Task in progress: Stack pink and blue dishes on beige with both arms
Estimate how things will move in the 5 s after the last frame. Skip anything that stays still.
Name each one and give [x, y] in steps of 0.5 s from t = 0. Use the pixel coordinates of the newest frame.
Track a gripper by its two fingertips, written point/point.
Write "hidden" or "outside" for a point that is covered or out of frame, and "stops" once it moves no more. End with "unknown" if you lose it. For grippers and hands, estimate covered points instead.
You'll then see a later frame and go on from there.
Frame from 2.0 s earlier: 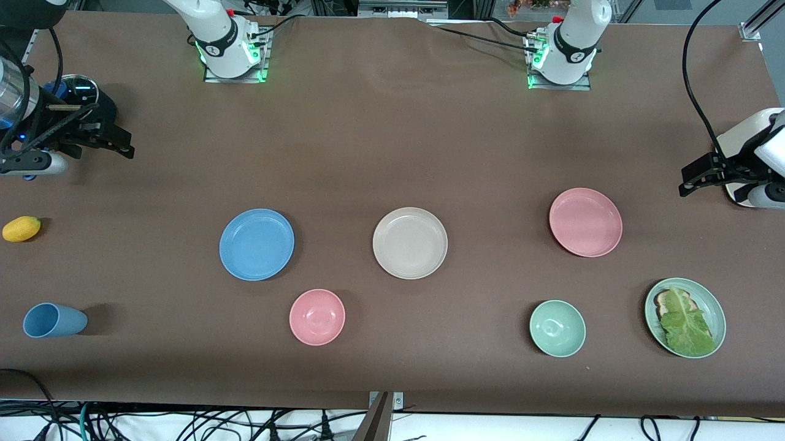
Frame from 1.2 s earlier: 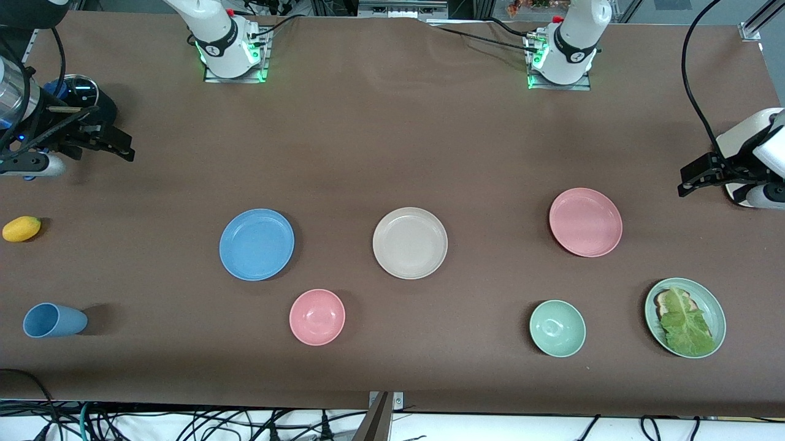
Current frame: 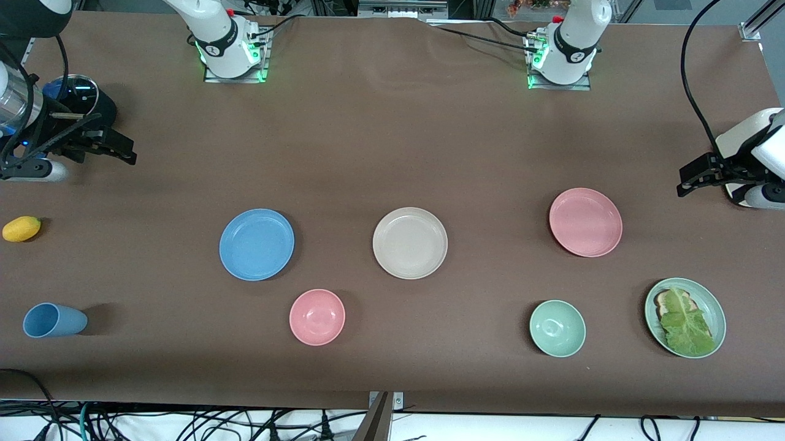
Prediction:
robot's left gripper: [680, 192]/[731, 197] [680, 192]/[731, 197] [679, 191]/[730, 197] [679, 191]/[730, 197] [679, 191]/[730, 197] [665, 205]/[710, 209] [638, 224]/[675, 225] [617, 228]/[650, 229] [604, 218]/[632, 221] [612, 220]/[619, 221] [621, 222]/[622, 223]
robot's right gripper: [86, 159]/[132, 160] [87, 159]/[133, 160] [87, 159]/[133, 160] [87, 159]/[134, 160] [87, 159]/[134, 161] [97, 161]/[144, 162] [96, 167]/[144, 168] [93, 170]/[140, 171] [102, 178]/[148, 180] [118, 186]/[162, 186] [121, 190]/[166, 190]

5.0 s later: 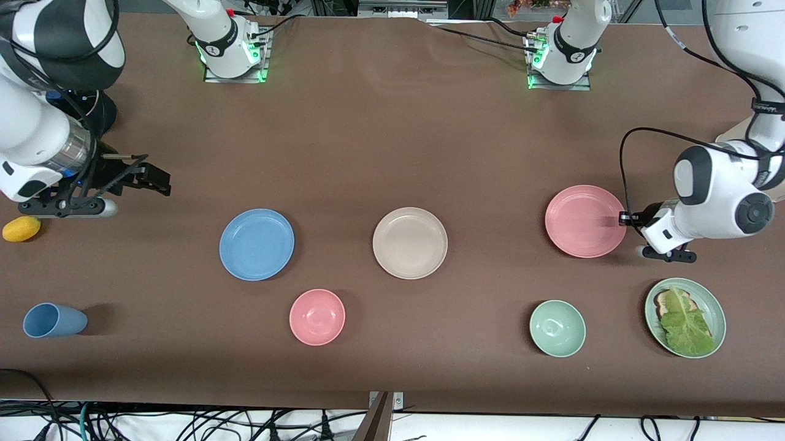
pink plate: [586, 221] [537, 228] [481, 235] [426, 242] [416, 243] [413, 243] stops
blue plate: [256, 244] [256, 244] [256, 244] [256, 244] [257, 246] [258, 248] [263, 250] [313, 246] [364, 242] [409, 239] [412, 239]
robot's left gripper: [621, 222]/[623, 222] [577, 223]/[578, 223] [497, 224]/[499, 224] [455, 231]/[457, 231] [449, 236]/[458, 234] [445, 244]/[474, 238] [481, 249]/[514, 243] [553, 245]/[587, 243] [598, 240]/[632, 237] [636, 203]/[677, 202] [649, 171]/[694, 170]
robot's right gripper: [122, 191]/[166, 191] [148, 213]/[188, 213] [184, 241]/[219, 241] [208, 250]/[240, 250] [216, 249]/[237, 249] [225, 251]/[227, 251] [220, 251]/[222, 251] [296, 234]/[298, 235] [372, 222]/[374, 222] [373, 226]/[375, 226] [379, 226]/[380, 227]

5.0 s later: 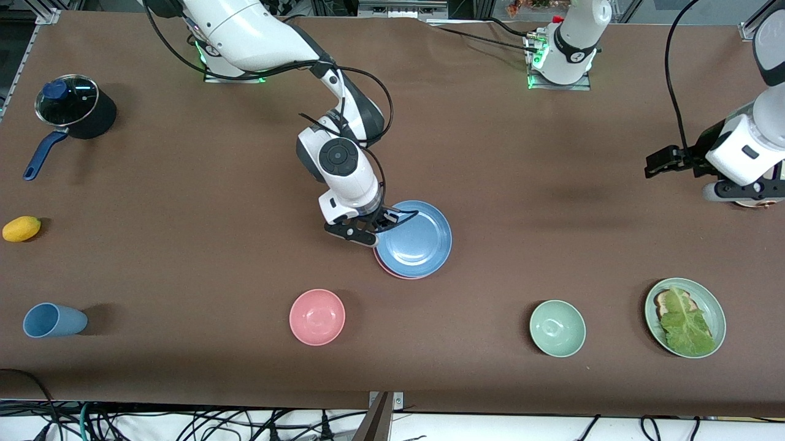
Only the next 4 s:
robot's left gripper: [648, 172]/[693, 172] [652, 163]/[699, 163] [669, 162]/[718, 161] [671, 162]/[720, 161] [672, 164]/[721, 163] [679, 165]/[729, 164] stops
robot's right gripper: [378, 226]/[380, 227] [378, 227]/[380, 227] [373, 227]/[385, 230] [349, 237]/[377, 246] [276, 249]/[312, 258] [201, 228]/[243, 232] [127, 183]/[172, 186] [99, 151]/[146, 151] [96, 154]/[144, 153]

